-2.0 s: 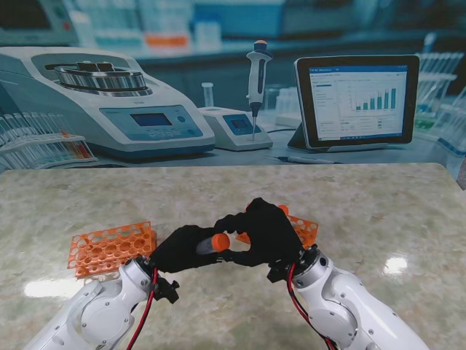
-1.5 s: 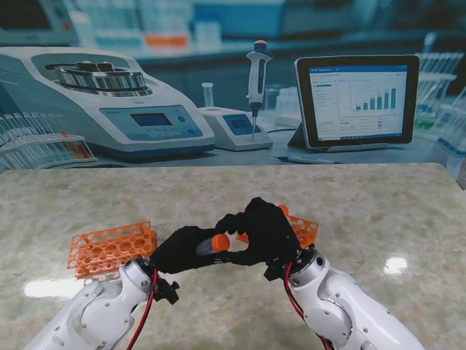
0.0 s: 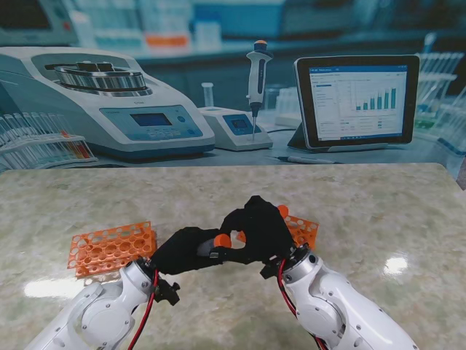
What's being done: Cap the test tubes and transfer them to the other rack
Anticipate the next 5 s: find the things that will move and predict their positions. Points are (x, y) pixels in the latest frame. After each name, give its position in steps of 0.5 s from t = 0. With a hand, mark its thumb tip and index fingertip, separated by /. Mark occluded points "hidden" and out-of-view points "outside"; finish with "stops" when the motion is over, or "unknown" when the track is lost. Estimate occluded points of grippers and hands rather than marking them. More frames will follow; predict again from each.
right hand: (213, 253)/(222, 231) (218, 253)/(222, 224) (222, 256)/(223, 223) (223, 259)/(225, 225) (221, 257)/(222, 228) (219, 257)/(221, 229) (218, 257)/(221, 230) (215, 257)/(223, 230) (212, 256)/(224, 231) (209, 256)/(226, 232) (208, 255)/(226, 232)

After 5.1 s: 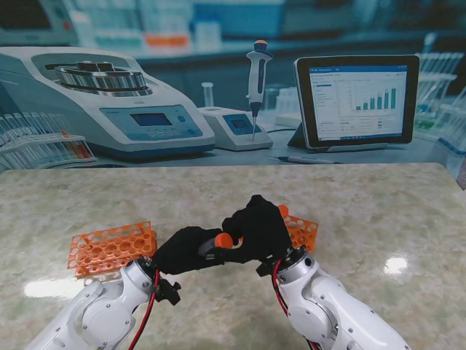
right hand: (208, 254)/(226, 232) (213, 254)/(226, 231) (218, 256)/(227, 228) (224, 257)/(228, 225) (222, 258)/(226, 228) (219, 259)/(224, 230) (217, 258)/(225, 231) (213, 257)/(227, 233) (210, 255)/(230, 234) (212, 255)/(228, 232) (215, 254)/(226, 228)

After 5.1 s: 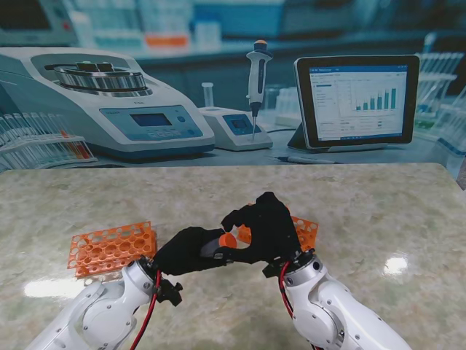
right hand: (216, 254)/(225, 227) (222, 256)/(228, 223) (222, 261)/(227, 228) (220, 260)/(225, 231) (218, 260)/(225, 231) (215, 258)/(227, 232) (212, 257)/(228, 233) (210, 256)/(228, 235) (212, 255)/(229, 232) (218, 253)/(227, 224) (219, 255)/(222, 227)

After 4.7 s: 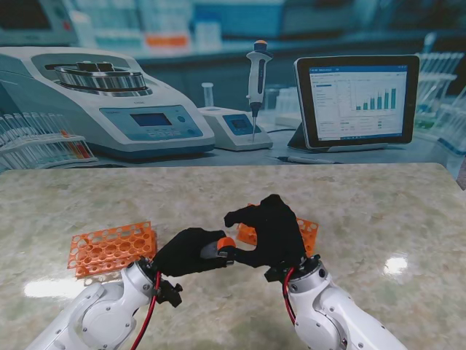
clear test tube with orange cap: (216, 249) (217, 251) (217, 253) (217, 255) (216, 258) stops
left hand: (229, 262)/(224, 235) (228, 265)/(223, 237) (226, 267)/(223, 238) (224, 269)/(223, 241) (222, 272)/(221, 244) (221, 274)/(220, 247) (222, 275)/(220, 247) (223, 276)/(221, 247) (224, 278)/(222, 247) (225, 280)/(222, 247) (225, 281)/(222, 247)
right hand: (220, 252)/(226, 222) (218, 257)/(219, 232) (217, 262)/(212, 242) (215, 267)/(206, 252) (212, 270)/(202, 259) (211, 271)/(201, 264) (212, 272)/(201, 267) (214, 273)/(202, 269) (216, 274)/(204, 272) (217, 276)/(205, 274) (217, 277)/(205, 276)

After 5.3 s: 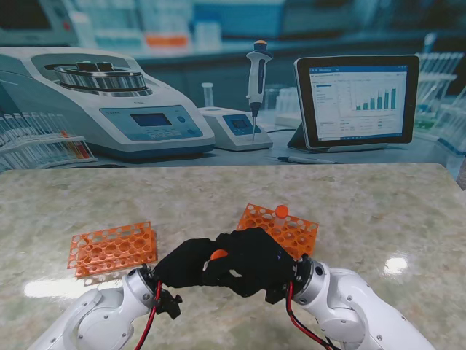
robot's left hand: (239, 271) (235, 271) (233, 270) (234, 270) (239, 272) (241, 273) (242, 273) (238, 275) (233, 273) (230, 276) (229, 277)

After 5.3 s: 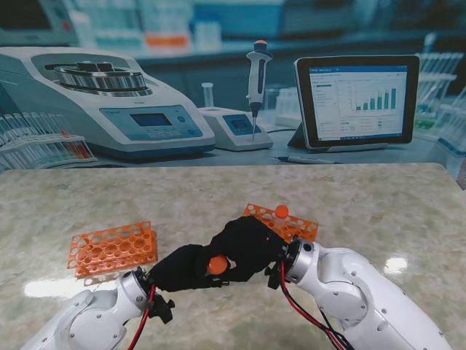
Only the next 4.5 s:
clear test tube with orange cap: (212, 266) (212, 267) (213, 267) (217, 270) (219, 270) (221, 272) (222, 272) (223, 273) stops
left hand: (226, 283)/(215, 252) (227, 284)/(215, 253) (230, 287)/(217, 252) (232, 291)/(220, 254) (232, 292)/(223, 254) (232, 295)/(225, 254) (232, 297)/(228, 253) (232, 297)/(233, 250) (231, 296)/(236, 249) (228, 289)/(235, 251)
right hand: (216, 277)/(199, 270) (216, 278)/(199, 270) (215, 279)/(200, 271) (216, 282)/(204, 275) (218, 284)/(205, 277) (221, 285)/(207, 280) (221, 286)/(209, 281) (223, 287)/(210, 283) stops

